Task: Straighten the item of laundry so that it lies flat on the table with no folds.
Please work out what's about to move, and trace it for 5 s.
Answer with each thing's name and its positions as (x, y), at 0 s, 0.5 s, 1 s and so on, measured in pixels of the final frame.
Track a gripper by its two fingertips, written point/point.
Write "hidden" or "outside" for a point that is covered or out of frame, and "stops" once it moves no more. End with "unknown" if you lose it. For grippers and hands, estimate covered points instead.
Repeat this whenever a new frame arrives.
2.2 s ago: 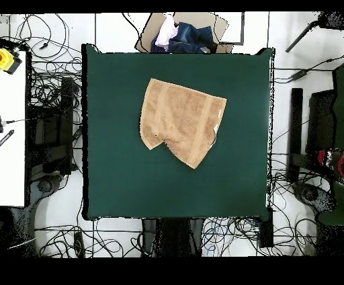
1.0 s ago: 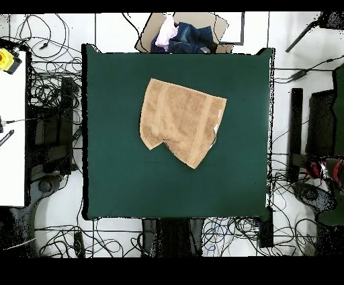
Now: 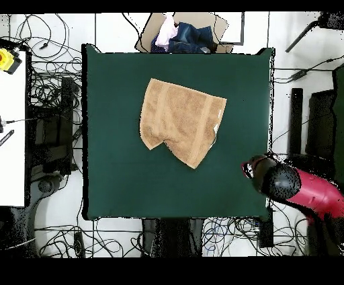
gripper: (248, 162)/(258, 158) (219, 166)/(229, 163) (197, 173)/(207, 170) (183, 177)/(193, 174) (179, 186)/(188, 183) (177, 195)/(186, 192) (177, 193)/(185, 191) (179, 189)/(187, 187) (184, 167)/(192, 165) (184, 163)/(193, 161) (183, 163)/(192, 161)

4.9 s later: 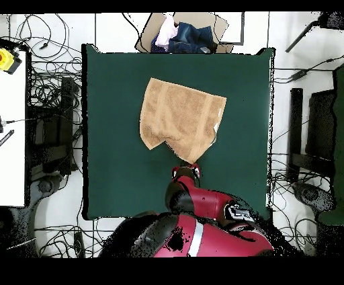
tan towel: (181, 119) (181, 120) (181, 120) (181, 120) (181, 120) (181, 120) (181, 119) (181, 119) (182, 119) (184, 123) (193, 137)
gripper: (183, 163)/(192, 161) (181, 166)/(190, 164) (182, 169)/(190, 166) (184, 169)/(192, 167) (189, 170)/(197, 168) (192, 167)/(199, 164) (192, 164)/(198, 160) (195, 160)/(197, 159) (197, 159)/(197, 159) (204, 161)/(204, 161) (222, 172)/(222, 172)

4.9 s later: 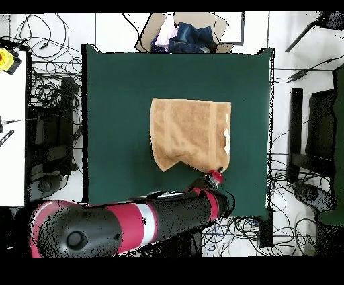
tan towel: (190, 134) (203, 148) (209, 154) stops
gripper: (219, 170)/(219, 170) (234, 180)/(234, 180) (242, 188)/(243, 184) (246, 191)/(249, 183) (250, 191)/(253, 183) (247, 197)/(256, 194) (232, 196)/(242, 195) (218, 181)/(227, 179) (215, 177)/(224, 175) stops

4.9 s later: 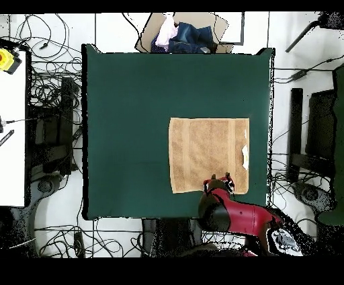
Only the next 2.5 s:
gripper: (214, 176)/(224, 174) (204, 175)/(213, 174) (204, 175)/(213, 173) (204, 175)/(212, 174) (205, 173)/(214, 172) (210, 174)/(220, 173)

